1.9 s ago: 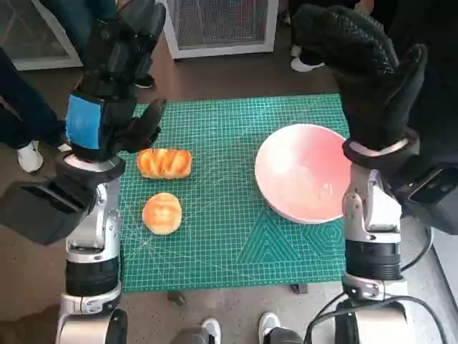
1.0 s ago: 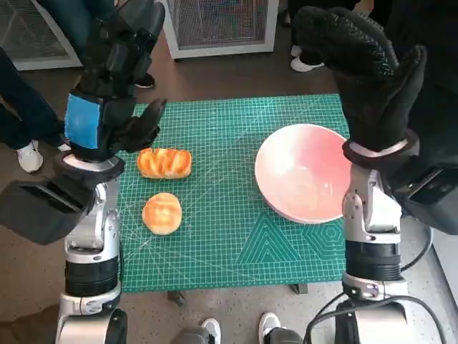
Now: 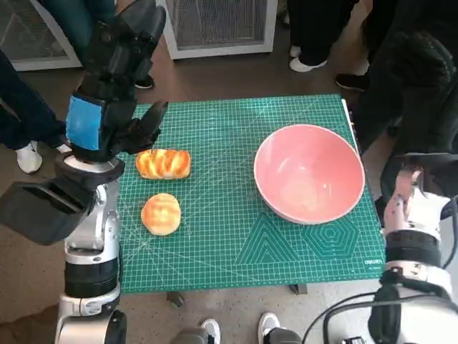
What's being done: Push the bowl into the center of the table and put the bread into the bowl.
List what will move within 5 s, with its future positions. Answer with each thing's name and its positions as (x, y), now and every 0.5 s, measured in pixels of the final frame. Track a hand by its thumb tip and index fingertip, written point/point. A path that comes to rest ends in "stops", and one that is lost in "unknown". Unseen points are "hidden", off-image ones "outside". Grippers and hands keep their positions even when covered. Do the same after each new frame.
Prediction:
pink bowl: (310, 174) (310, 174) (310, 174) (310, 174) (307, 174) (295, 172) (283, 174) (266, 175) (253, 176) (248, 176) (248, 176)
left robot hand: (164, 103)/(161, 9) (164, 102)/(160, 9) (162, 104)/(159, 9) (162, 103)/(158, 10) (156, 103)/(152, 8) (156, 104)/(151, 11) (154, 105)/(150, 12) (153, 105)/(148, 12) (150, 106)/(142, 13) stops
right robot hand: (457, 72)/(416, 37) (455, 82)/(419, 62) (444, 105)/(406, 100) (418, 120)/(383, 118) (394, 126)/(361, 124) (375, 127)/(344, 125) (361, 124)/(330, 123) (343, 121)/(314, 119) (329, 116)/(301, 114) (324, 113)/(294, 113) (326, 110)/(296, 110)

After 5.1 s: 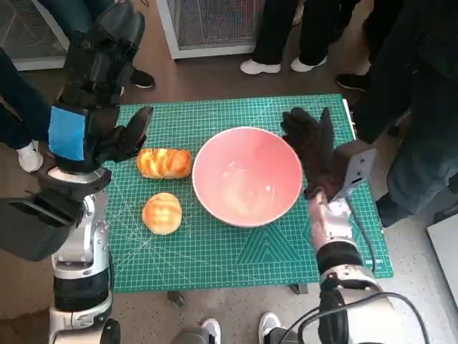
left robot hand: (150, 107)/(140, 14) (146, 107)/(135, 14) (146, 104)/(136, 11) (147, 100)/(138, 2) (141, 133)/(143, 31) (135, 166)/(147, 60) (143, 173)/(163, 84) (152, 176)/(171, 96) (156, 176)/(172, 105) (156, 178)/(172, 116) (157, 179)/(172, 127)
right robot hand: (326, 109)/(296, 110) (376, 64)/(333, 49) (432, 53)/(340, 5) (439, 67)/(342, 16) (437, 67)/(341, 19) (435, 68)/(340, 21) (433, 68)/(337, 23) (434, 68)/(338, 24) (437, 69)/(341, 24) stops

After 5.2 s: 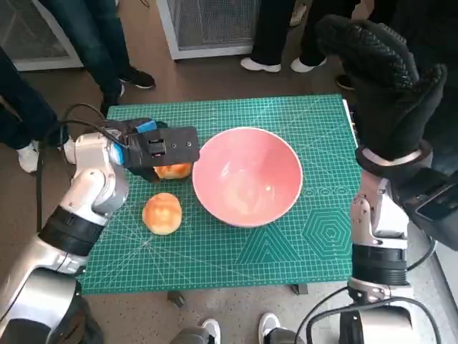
long ridged bread: (164, 163) hidden hidden (164, 163) (164, 163) (162, 160) (158, 151) (153, 129) (168, 109) (212, 117) (240, 139)
left robot hand: (157, 180)/(172, 131) (158, 179)/(174, 134) (159, 179)/(177, 138) (160, 178)/(177, 142) (160, 178)/(177, 146) (158, 174)/(177, 143) (154, 166)/(172, 135) (149, 144)/(167, 111) (160, 126)/(181, 85) (196, 136)/(225, 92) (221, 153)/(255, 116)
right robot hand: (441, 67)/(344, 24) (445, 69)/(346, 24) (449, 70)/(348, 25) (452, 71)/(351, 25) (455, 71)/(354, 24) stops

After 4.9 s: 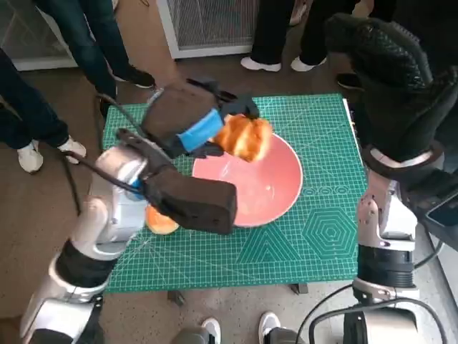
long ridged bread: (239, 136) (242, 150) (244, 163) (246, 167) (245, 185) (245, 194) stops
left robot hand: (220, 151)/(255, 115) (222, 161)/(257, 121) (223, 170)/(258, 127) (222, 181)/(257, 128) (189, 191)/(233, 105) (162, 203)/(202, 104) (148, 221)/(182, 125) (146, 236)/(180, 152) (153, 242)/(184, 171) (158, 238)/(185, 180) (158, 233)/(183, 186)

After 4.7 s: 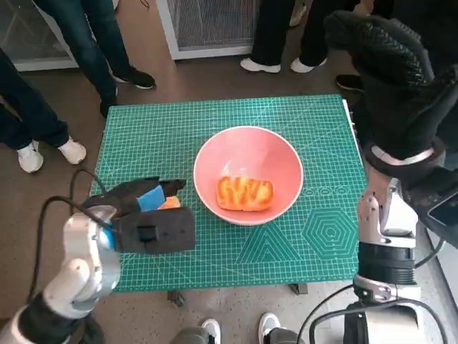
round bread bun: (162, 214) (162, 214) (159, 212) (156, 210) (152, 202) (144, 171) (169, 151) (215, 142) (248, 144) hidden hidden
left robot hand: (159, 235)/(185, 183) (158, 231)/(182, 188) (155, 229)/(179, 191) (152, 227)/(176, 193) (147, 220)/(173, 188) (137, 192)/(167, 155) (157, 174)/(195, 135) (199, 165)/(243, 128) (235, 163)/(275, 136) (237, 162)/(278, 124) (240, 163)/(282, 113)
right robot hand: (457, 67)/(356, 20) (457, 70)/(361, 17) (457, 71)/(363, 17) (457, 72)/(364, 16) (457, 73)/(365, 16) (457, 75)/(364, 17) (457, 75)/(363, 18) (457, 76)/(363, 18) (457, 80)/(367, 21) (457, 85)/(372, 23) (457, 90)/(376, 23)

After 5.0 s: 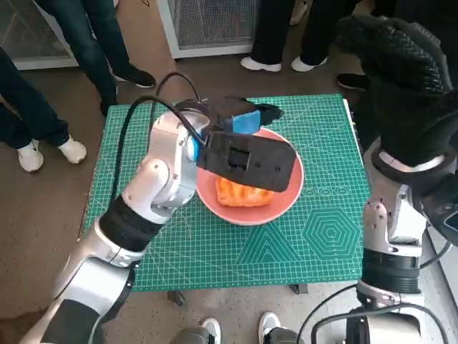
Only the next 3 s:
left robot hand: (240, 163)/(282, 113) (238, 161)/(281, 105) (238, 128)/(256, 32) (200, 106)/(201, 14) (167, 94)/(153, 0) (165, 108)/(148, 2) (165, 117)/(146, 4)
right robot hand: (457, 90)/(376, 23) (457, 88)/(374, 23) (457, 85)/(376, 16) (457, 75)/(379, 7) (457, 66)/(378, 0) (457, 59)/(367, 1) (456, 53)/(360, 3)

